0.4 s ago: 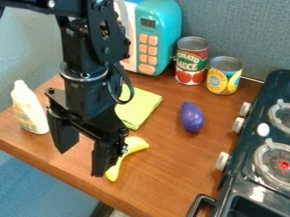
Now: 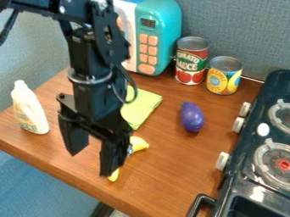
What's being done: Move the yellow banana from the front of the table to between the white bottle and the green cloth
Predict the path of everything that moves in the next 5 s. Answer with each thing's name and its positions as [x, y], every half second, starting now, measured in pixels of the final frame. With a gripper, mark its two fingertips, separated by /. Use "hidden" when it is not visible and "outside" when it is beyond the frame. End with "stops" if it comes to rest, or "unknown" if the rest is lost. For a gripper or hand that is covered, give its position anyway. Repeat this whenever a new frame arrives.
yellow banana: [121, 154] [121, 154] [121, 154] [121, 154] [121, 154] [119, 143] [114, 94] [99, 72] [78, 69] [61, 70] [61, 87]
black robot gripper: [74, 154]/[106, 175] [83, 151]/[113, 171] [91, 148]/[120, 167] [100, 146]/[127, 163] [107, 147]/[129, 159] [111, 140]/[128, 147] [105, 93]/[122, 99] [90, 72]/[107, 77] [69, 69]/[86, 73] [52, 71]/[68, 75] [52, 87]/[68, 91]

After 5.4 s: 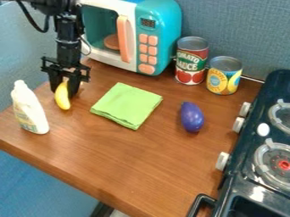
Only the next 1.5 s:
black robot gripper: [55, 92]/[72, 96] [42, 88]/[63, 94] [29, 85]/[54, 92] [16, 82]/[44, 91]

